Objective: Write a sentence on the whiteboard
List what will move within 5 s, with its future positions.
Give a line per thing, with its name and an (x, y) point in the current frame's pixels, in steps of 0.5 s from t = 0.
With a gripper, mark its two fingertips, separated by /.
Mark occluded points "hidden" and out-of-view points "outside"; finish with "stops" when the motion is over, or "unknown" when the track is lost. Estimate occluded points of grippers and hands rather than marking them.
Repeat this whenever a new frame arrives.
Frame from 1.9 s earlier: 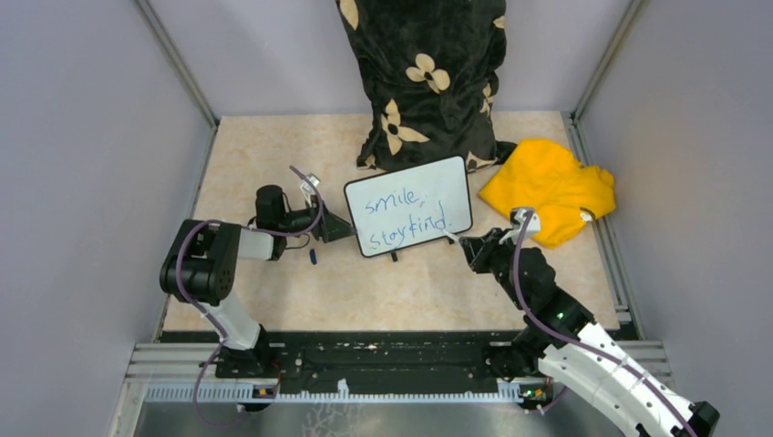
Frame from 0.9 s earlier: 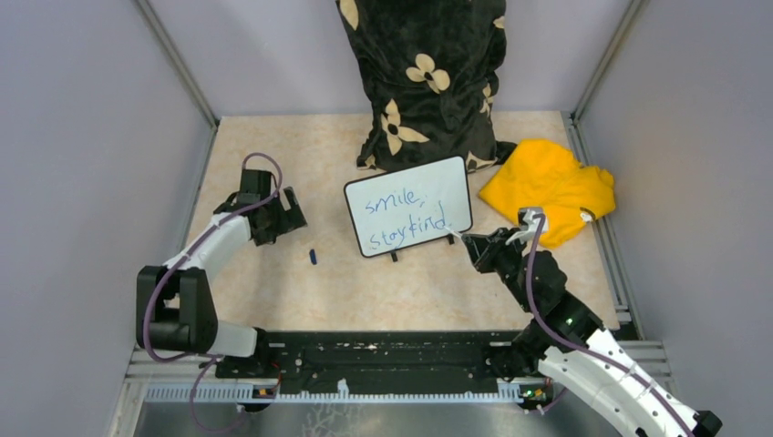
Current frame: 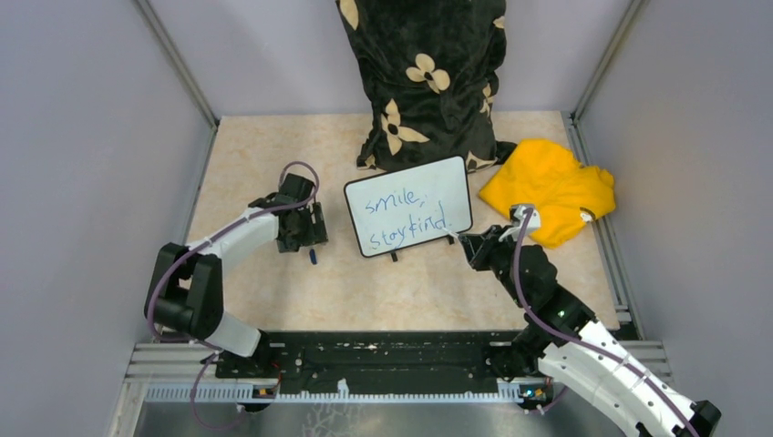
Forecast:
blue marker cap: (313, 256) (313, 256) (313, 256) (313, 256) (311, 251) (326, 190) (335, 163) (337, 164) (339, 169) stops
white marker pen: (465, 240) (465, 240) (466, 240) (466, 239) (467, 239) (451, 194) (396, 209) (377, 220) stops
robot's left gripper: (296, 249)/(323, 242) (304, 255)/(320, 251) (306, 255)/(316, 252) (311, 254)/(315, 253) (310, 251)/(310, 251) (324, 177)/(324, 177) (331, 148)/(331, 148) (333, 153)/(333, 153) stops
robot's right gripper: (462, 234)/(465, 234) (462, 234)/(465, 234) (464, 234)/(467, 234) (467, 234)/(470, 233) (468, 235)/(471, 235) (458, 189)/(462, 188) (392, 204)/(397, 201) (380, 220)/(385, 218) (373, 223)/(377, 221) stops

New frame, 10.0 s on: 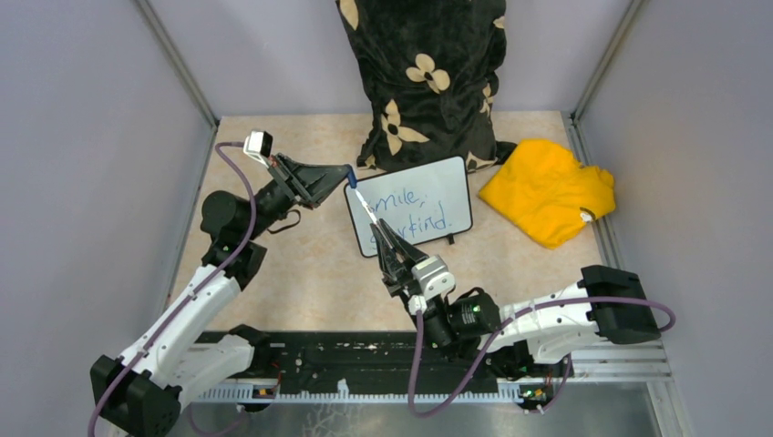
blue marker cap: (351, 177) (353, 177) (354, 180) (354, 182) (356, 182) (355, 174) (358, 170) (361, 169) (367, 167) (372, 164) (378, 159)
white marker pen: (372, 216) (373, 216) (374, 218) (375, 218) (376, 216) (375, 208) (376, 204) (378, 204) (382, 202) (386, 199) (397, 194)
robot's left gripper: (349, 168)/(349, 168) (351, 169)/(351, 169) (351, 172)/(351, 172) (351, 174)/(351, 174) (352, 173)/(352, 173) (353, 166)/(353, 166) (354, 163)/(354, 163) (359, 164)/(359, 164) (365, 165)/(365, 165) (373, 163)/(373, 163) (385, 204)/(378, 203)
robot's right gripper: (374, 221)/(379, 219) (375, 221)/(380, 219) (378, 221)/(382, 218) (379, 220)/(384, 217) (378, 220)/(383, 217) (374, 207)/(379, 205) (371, 200)/(376, 198) (375, 198)/(380, 196) (378, 197)/(383, 195) (383, 192)/(388, 191) (399, 182)/(404, 181)

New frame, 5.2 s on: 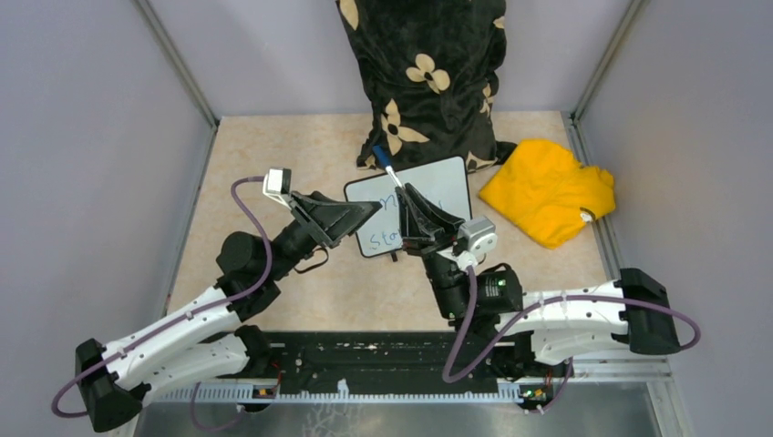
blue marker cap: (382, 157) (364, 170) (355, 176) (355, 179) (352, 181) (349, 178) (333, 171) (320, 193) (308, 215) (316, 218) (319, 220)
white marker pen: (402, 191) (390, 198) (384, 202) (383, 204) (382, 205) (379, 203) (361, 195) (336, 215) (311, 234) (316, 237) (319, 239)
robot's left gripper: (379, 203)/(372, 204) (374, 185)/(375, 191) (377, 183)/(377, 187) (379, 187)/(377, 189) (379, 191)/(377, 191) (377, 190)/(376, 190) (351, 170)/(352, 170) (317, 202)/(320, 202) (306, 224)/(309, 223) (315, 227)/(317, 227) (319, 230)/(321, 230)
robot's right gripper: (401, 185)/(406, 183) (387, 197)/(391, 194) (383, 200)/(387, 197) (383, 203)/(387, 200) (382, 204)/(386, 201) (382, 205)/(385, 202) (388, 218)/(412, 202) (432, 234)/(456, 227) (416, 257)/(439, 246) (404, 260)/(426, 248) (410, 241)/(435, 234)

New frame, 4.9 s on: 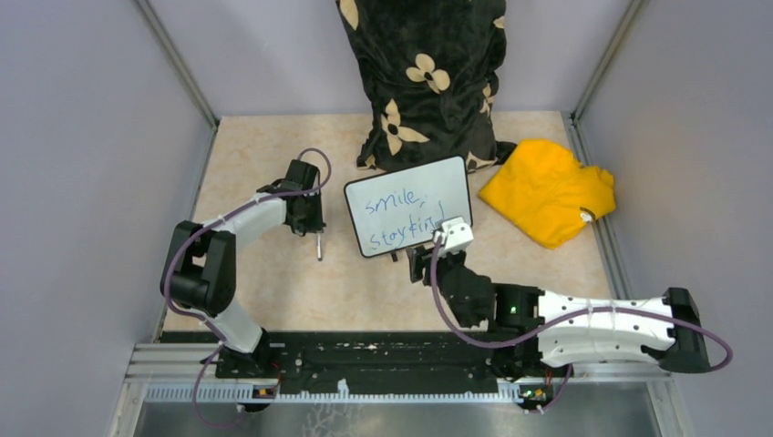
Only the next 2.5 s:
robot's left gripper: (319, 230)/(321, 230) (320, 230)/(322, 230) (322, 234)/(324, 234) (321, 234)/(325, 234) (317, 233)/(327, 232) (307, 199)/(322, 196)
robot's right gripper: (408, 246)/(433, 237) (406, 245)/(429, 238) (407, 247)/(430, 240) (409, 248)/(433, 241) (411, 249)/(435, 242) (427, 235)/(455, 232)

